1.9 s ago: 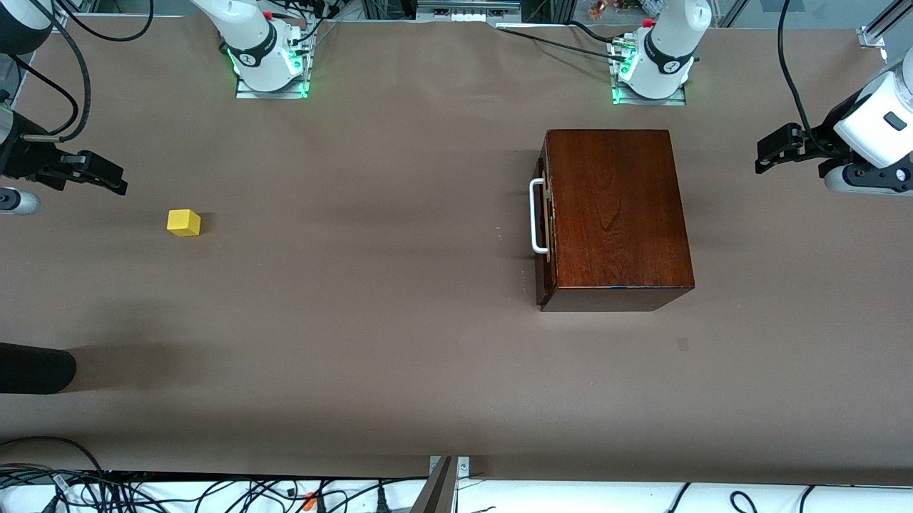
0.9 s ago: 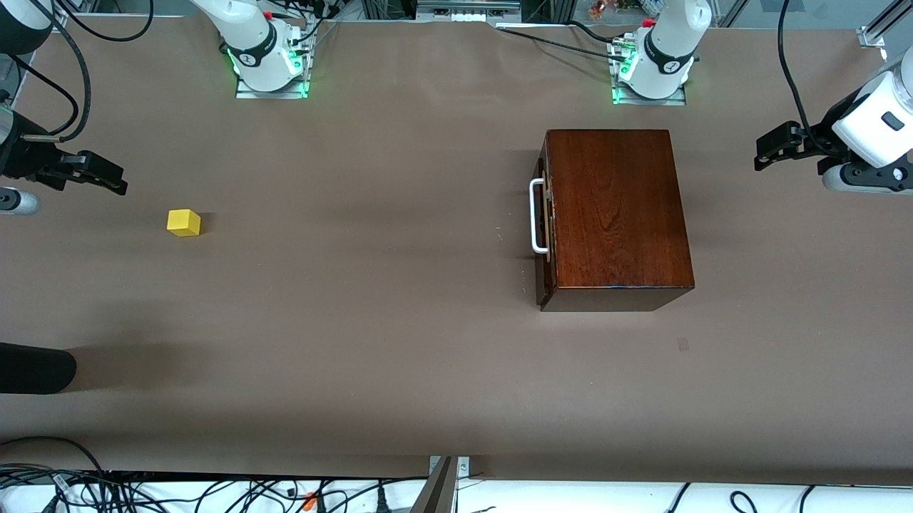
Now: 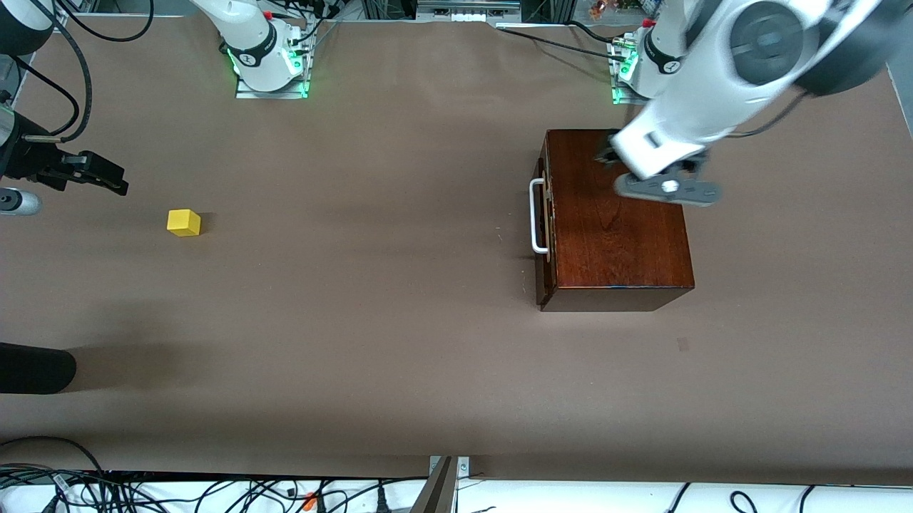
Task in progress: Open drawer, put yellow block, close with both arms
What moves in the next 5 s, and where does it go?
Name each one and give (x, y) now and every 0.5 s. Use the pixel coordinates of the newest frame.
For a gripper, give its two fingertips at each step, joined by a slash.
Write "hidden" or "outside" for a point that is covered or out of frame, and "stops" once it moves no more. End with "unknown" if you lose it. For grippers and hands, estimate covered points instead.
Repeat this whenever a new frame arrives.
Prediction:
wooden drawer with white handle: (603, 218) (603, 218) (603, 218) (603, 218) (603, 218) (603, 218) (603, 218) (593, 218) (583, 218) (579, 218) (575, 218)
robot's left gripper: (604, 164)/(657, 171) (511, 191)/(557, 193) (503, 209)/(546, 210) (503, 217)/(544, 216) (501, 221)/(542, 220) (497, 220)/(537, 218) (496, 223)/(535, 221) (484, 219)/(523, 217) (472, 219)/(511, 218) (467, 220)/(506, 220) (465, 223)/(504, 220)

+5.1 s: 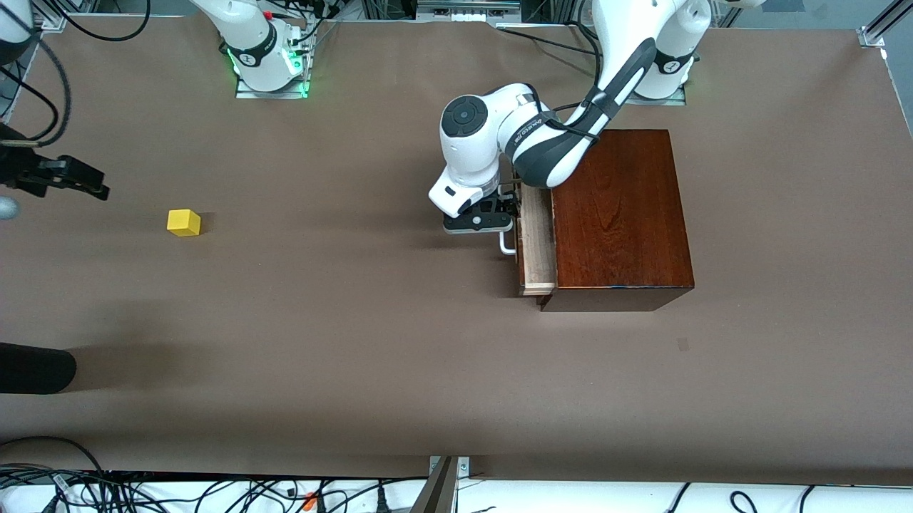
yellow block: (184, 222) (184, 222) (184, 222) (184, 222) (184, 222) (184, 222) (174, 228) (122, 212) (140, 191) (259, 175) (395, 164)
robot's left gripper: (462, 223)/(501, 221) (448, 219)/(488, 218) (450, 218)/(492, 215) (500, 200)/(546, 193) (613, 200)/(669, 202) (700, 187)/(758, 192) (765, 172)/(826, 174) (771, 176)/(831, 177) stops
robot's right gripper: (46, 192)/(103, 195) (26, 192)/(80, 194) (91, 204)/(136, 203) (132, 220)/(172, 218) (152, 229)/(190, 228) (170, 229)/(204, 227) (167, 236)/(189, 235) (115, 224)/(141, 222) (120, 198)/(149, 201) (246, 178)/(269, 194) (388, 164)/(403, 187)

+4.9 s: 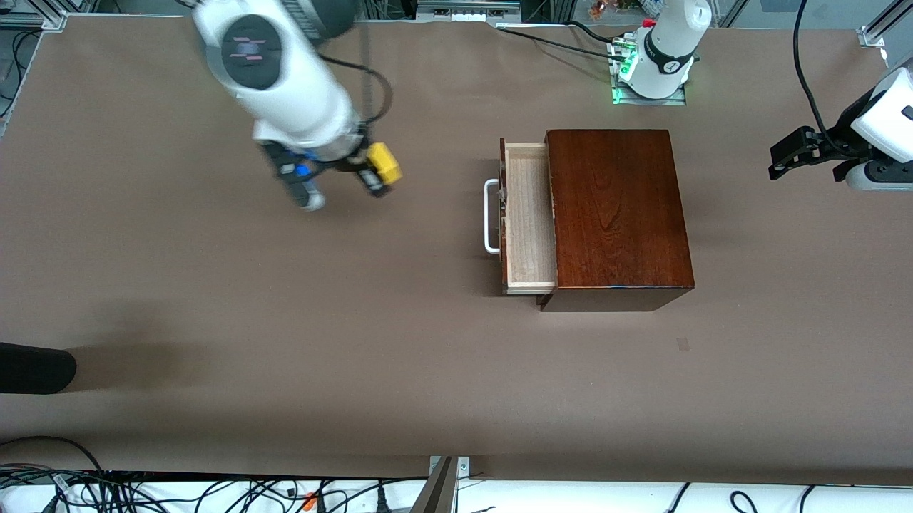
yellow block: (381, 164) (484, 168) (515, 188) (519, 198) (522, 208) stops
robot's left gripper: (774, 174)/(834, 174) (773, 173)/(833, 174) (772, 173)/(833, 174) (772, 173)/(833, 174) (772, 173)/(833, 174) (772, 173)/(832, 174) (761, 159)/(821, 163) (679, 143)/(729, 163) (576, 154)/(609, 191) (507, 160)/(521, 204) (471, 178)/(470, 218)
robot's right gripper: (370, 165)/(385, 187) (467, 164)/(475, 188) (506, 182)/(509, 206) (523, 194)/(524, 217) (517, 205)/(518, 227) (517, 195)/(518, 232) (481, 183)/(486, 226) (333, 182)/(367, 221) (178, 185)/(232, 202) (76, 182)/(131, 185) (67, 182)/(122, 185)

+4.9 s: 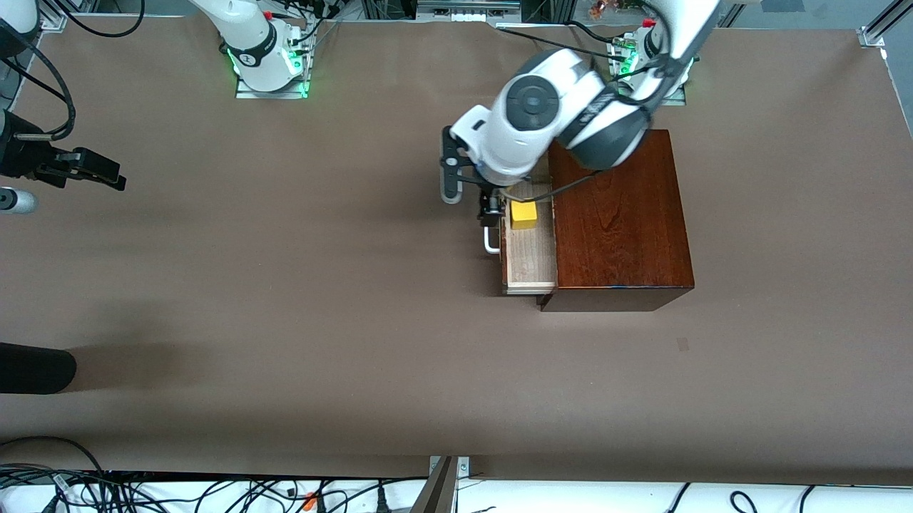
yellow block: (524, 212) (524, 212) (524, 212) (533, 212) (545, 212) hidden hidden hidden hidden hidden hidden
wooden drawer with white handle: (559, 218) (560, 218) (560, 218) (571, 218) (589, 218) (602, 218) stops
robot's left gripper: (482, 175)/(485, 217) (474, 188)/(469, 226) (480, 196)/(474, 233) (492, 197)/(488, 234) (509, 198)/(507, 237) (520, 204)/(519, 243) (527, 207)/(527, 246) (523, 201)/(523, 242) (566, 172)/(577, 217) (680, 158)/(713, 201) (738, 157)/(789, 191)

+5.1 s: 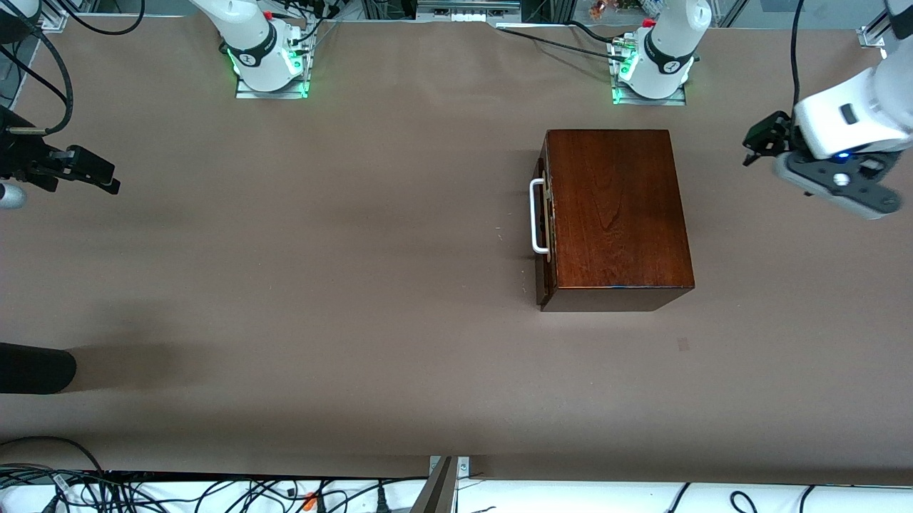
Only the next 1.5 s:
robot's left gripper: (751, 162)/(810, 187) (782, 171)/(842, 168) (772, 170)/(831, 168) (769, 169)/(827, 167)

